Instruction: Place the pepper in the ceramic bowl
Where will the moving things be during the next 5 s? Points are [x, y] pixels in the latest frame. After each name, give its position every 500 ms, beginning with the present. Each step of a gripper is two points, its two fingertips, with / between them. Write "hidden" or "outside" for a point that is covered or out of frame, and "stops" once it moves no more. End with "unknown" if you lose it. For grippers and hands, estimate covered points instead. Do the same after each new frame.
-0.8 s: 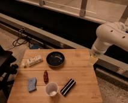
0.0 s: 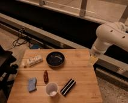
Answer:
robot's right gripper: [89, 66]/[93, 52] [89, 66]/[93, 52] [89, 66]/[93, 52] [88, 65]/[92, 51] [87, 63]/[90, 50] [83, 63]/[87, 49] [80, 60]/[85, 49] [66, 60]/[76, 51] [63, 60]/[73, 51] [60, 60]/[69, 51] [58, 62]/[70, 54]

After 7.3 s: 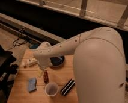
red pepper: [46, 77] [46, 77] [46, 77] [46, 77] [46, 76] [47, 74] [48, 72] [48, 70] [49, 67] [50, 65] [51, 63]
robot's right gripper: [40, 76]/[50, 66] [38, 79]/[49, 68] [39, 80]/[50, 70] [40, 79]/[52, 72] [39, 81]/[51, 73] [38, 82]/[49, 74] [39, 81]/[49, 75] [41, 81]/[48, 76] [42, 78]/[45, 76] [43, 73]/[46, 71] [45, 64]/[48, 62]

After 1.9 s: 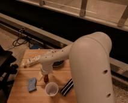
red pepper: [46, 77] [47, 75] [48, 72] [48, 70] [49, 68] [50, 66] [51, 63] [51, 61] [52, 59] [53, 57] [54, 54]
robot's right gripper: [39, 80]/[51, 73] [38, 82]/[49, 74] [38, 82]/[49, 75] [41, 81]/[48, 76] [42, 79]/[46, 76] [42, 75]/[45, 73] [45, 66]/[48, 64] [46, 61]/[49, 60] [49, 57]/[52, 55] [50, 56]/[54, 54] [50, 55]/[54, 53]

